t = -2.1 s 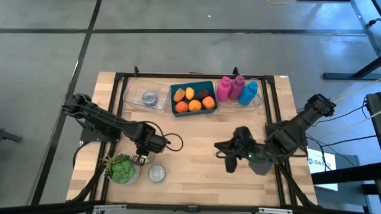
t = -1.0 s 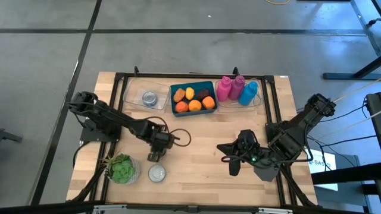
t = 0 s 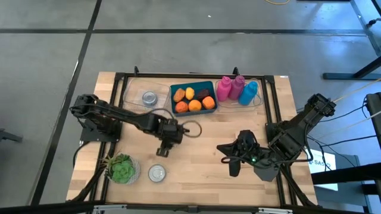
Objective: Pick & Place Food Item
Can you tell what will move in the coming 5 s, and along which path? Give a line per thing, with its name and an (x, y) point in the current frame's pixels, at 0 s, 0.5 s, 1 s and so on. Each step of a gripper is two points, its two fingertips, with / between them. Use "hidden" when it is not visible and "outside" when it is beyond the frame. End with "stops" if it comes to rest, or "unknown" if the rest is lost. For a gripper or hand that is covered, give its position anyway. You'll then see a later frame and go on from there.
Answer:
robot's left gripper: (176, 141)/(174, 147) (172, 144)/(168, 152) (171, 140)/(168, 149) (173, 143)/(170, 149) (172, 147)/(171, 149) (172, 148)/(172, 148) (171, 147)/(171, 147) (170, 148)/(169, 149) (174, 144)/(170, 153) (177, 139)/(172, 150) (175, 138)/(171, 147)

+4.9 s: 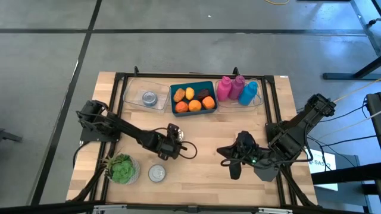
robot's left gripper: (176, 137)/(172, 147) (172, 143)/(172, 143) (172, 142)/(172, 142) (173, 138)/(173, 138) (175, 137)/(175, 137) (171, 136)/(171, 136) (167, 135)/(167, 135) (165, 126)/(165, 126) (165, 127)/(166, 127) (164, 130)/(169, 131) (169, 126)/(174, 127)
robot's right gripper: (217, 150)/(217, 150) (217, 151)/(217, 151) (217, 151)/(217, 150) (217, 151)/(217, 150) (217, 151)/(217, 150) (222, 141)/(222, 141) (215, 140)/(215, 140) (202, 131)/(202, 130) (194, 130)/(194, 130) stops

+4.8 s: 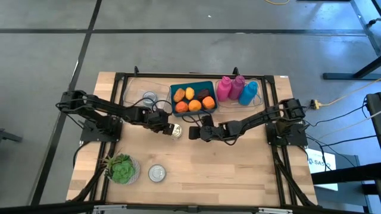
gold-lidded food can with brown label: (175, 131) (176, 132) (180, 133) (182, 134) (185, 134) (185, 135) (185, 135) (185, 136) (185, 137) stops
robot's left gripper: (165, 129)/(171, 130) (169, 126)/(174, 127) (175, 129)/(181, 130) (176, 129)/(182, 130) (176, 131)/(181, 132) (178, 131)/(183, 132) (178, 131)/(183, 132) (180, 136)/(185, 137) (181, 137)/(183, 138) (182, 136)/(182, 136) (180, 138)/(182, 139)
robot's right gripper: (192, 131)/(192, 131) (188, 127)/(188, 127) (182, 131)/(182, 131) (188, 134)/(188, 134) (191, 133)/(191, 133) (193, 135)/(193, 135) (192, 134)/(192, 134) (191, 134)/(191, 134) (190, 136)/(191, 136) stops

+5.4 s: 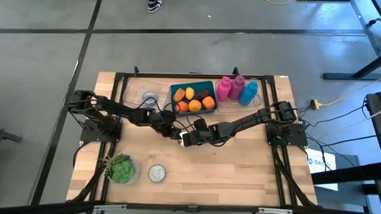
robot's left gripper: (178, 137)/(182, 138) (177, 136)/(181, 137) (177, 136)/(181, 137) (177, 136)/(182, 137) (178, 136)/(182, 137) (180, 135)/(184, 137) (180, 136)/(184, 137) (178, 136)/(185, 138) (180, 141)/(187, 142) stops

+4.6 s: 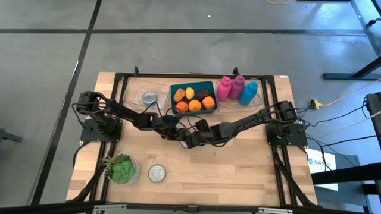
gold-lidded food can with brown label: (187, 140) (186, 139) (186, 140) (176, 126) (159, 103) (152, 92) (156, 96) (159, 100) stops
robot's left gripper: (183, 139)/(189, 140) (184, 140)/(188, 140) (184, 140)/(188, 140) (181, 133)/(184, 134) (163, 108)/(166, 110) (149, 90)/(154, 92) (155, 94)/(159, 97) (157, 97)/(162, 99) (159, 100)/(164, 102) (157, 99)/(166, 103) (159, 93)/(167, 97)

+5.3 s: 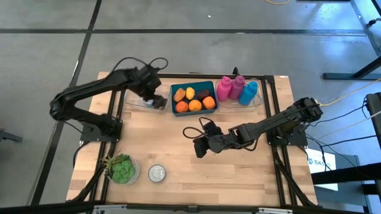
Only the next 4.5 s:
wide silver tin can: (157, 173) (157, 173) (157, 173) (157, 173) (158, 173) (168, 169) (183, 163) stops
robot's left gripper: (158, 97)/(165, 103) (155, 135)/(155, 135) (151, 162)/(151, 162) (148, 175)/(148, 175) (145, 179)/(145, 179) (160, 173)/(160, 173) (178, 163)/(178, 163) (181, 162)/(181, 162) (174, 162)/(174, 162) (174, 163)/(174, 163)
robot's right gripper: (193, 141)/(194, 140) (193, 141)/(194, 140) (194, 142)/(195, 141) (199, 142)/(200, 142) (206, 140)/(207, 140) (206, 143)/(207, 142) (217, 142)/(217, 142) (219, 150)/(219, 150) (197, 163)/(197, 163) (192, 163)/(192, 163)

